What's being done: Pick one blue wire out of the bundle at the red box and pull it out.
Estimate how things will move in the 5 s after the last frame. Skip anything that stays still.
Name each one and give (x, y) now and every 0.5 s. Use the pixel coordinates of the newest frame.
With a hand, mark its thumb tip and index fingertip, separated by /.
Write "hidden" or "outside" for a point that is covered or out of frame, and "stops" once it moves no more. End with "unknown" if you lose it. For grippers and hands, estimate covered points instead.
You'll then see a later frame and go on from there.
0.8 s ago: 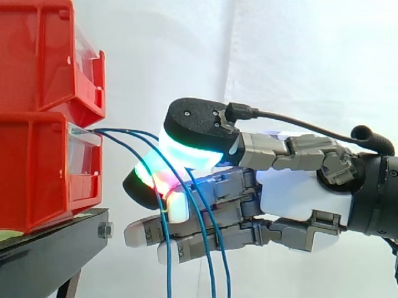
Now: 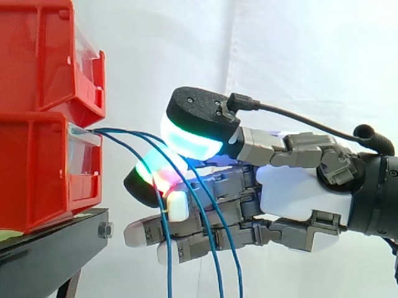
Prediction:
blue wire: (196, 173) (194, 180) (192, 178) (194, 176) (199, 171) (203, 163) (211, 155) (225, 148) (229, 143) (231, 145) (232, 146)
five-fingered robot hand: (173, 138)/(157, 175) (174, 156)/(154, 176) (174, 144)/(153, 174) (173, 135)/(157, 175) (175, 134)/(163, 171) (180, 129)/(168, 163) (193, 128)/(180, 161) (217, 133)/(203, 165) (224, 132)/(211, 163) stops

